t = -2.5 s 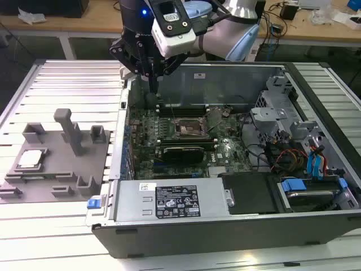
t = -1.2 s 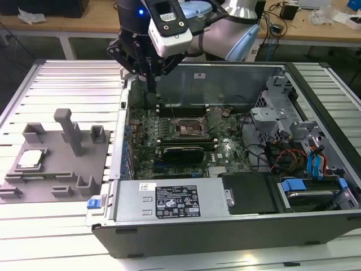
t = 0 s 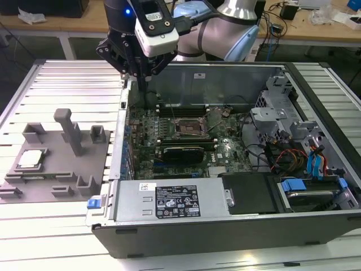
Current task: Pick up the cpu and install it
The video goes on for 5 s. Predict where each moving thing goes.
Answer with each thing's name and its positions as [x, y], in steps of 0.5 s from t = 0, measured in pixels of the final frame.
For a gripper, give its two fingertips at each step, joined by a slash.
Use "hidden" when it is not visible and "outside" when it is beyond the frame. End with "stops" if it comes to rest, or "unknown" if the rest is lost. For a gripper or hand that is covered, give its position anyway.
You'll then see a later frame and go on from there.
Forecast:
gripper: [144, 91]/[143, 91] [141, 91]/[140, 91] [138, 91]/[137, 91] [134, 91]/[134, 91] [129, 91]/[129, 91] [123, 91]/[122, 91] [116, 91]/[115, 91] [109, 91]/[108, 91] [102, 90]/[102, 90] [97, 90]/[97, 90] [92, 90]/[92, 90]

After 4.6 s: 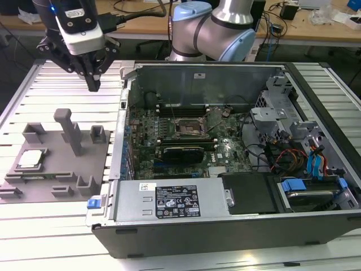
gripper: [96, 90]/[96, 90] [92, 90]/[91, 90] [87, 90]/[86, 90] [77, 90]/[77, 90] [67, 89]/[66, 89] [56, 91]/[56, 91] [51, 93]/[51, 93] [46, 97]/[46, 97] [41, 101]/[41, 101] [39, 104]/[38, 104] [38, 106]/[38, 106]

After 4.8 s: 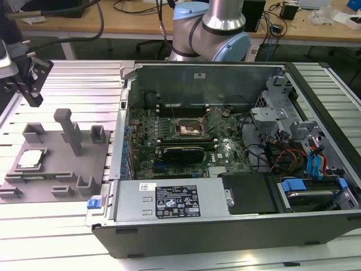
gripper: [38, 105]/[38, 105] [37, 108]/[37, 108] [34, 111]/[34, 111] [32, 114]/[32, 114] [30, 117]/[29, 117] [29, 119]/[29, 119] [29, 119]/[29, 119] [29, 119]/[29, 119] [28, 120]/[28, 120] [25, 122]/[25, 122] [23, 126]/[23, 126]

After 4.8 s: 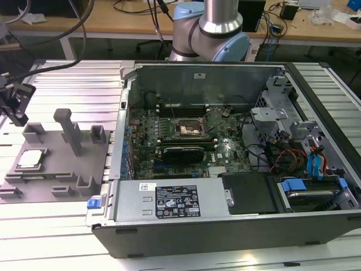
gripper: [24, 124]/[23, 124] [23, 129]/[22, 129] [22, 134]/[22, 134] [23, 139]/[22, 139] [23, 143]/[22, 143] [23, 147]/[22, 147] [23, 150]/[22, 150] [24, 153]/[24, 153] [27, 157]/[27, 157] [28, 159]/[28, 159] [30, 159]/[29, 159]

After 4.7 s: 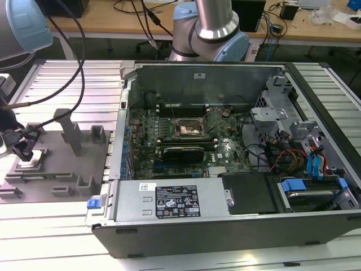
gripper: [29, 159]/[29, 159] [32, 159]/[27, 159] [36, 159]/[23, 159] [40, 158]/[17, 158] [41, 158]/[16, 159] [42, 160]/[18, 160] stops

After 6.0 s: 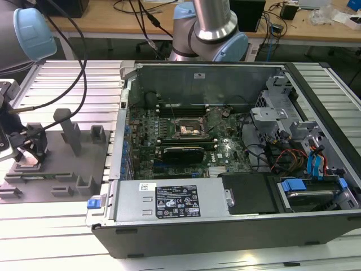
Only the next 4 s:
silver square CPU: [30, 158] [28, 156] [27, 154] [25, 152] [24, 151] [22, 149] [22, 149] [21, 147] [19, 145]
gripper: [42, 159]/[23, 160] [42, 159]/[23, 160] [40, 157]/[21, 157] [38, 154]/[18, 154] [35, 151]/[16, 151] [35, 151]/[15, 151] [35, 151]/[15, 151] [34, 149]/[14, 149] [32, 147]/[12, 147]

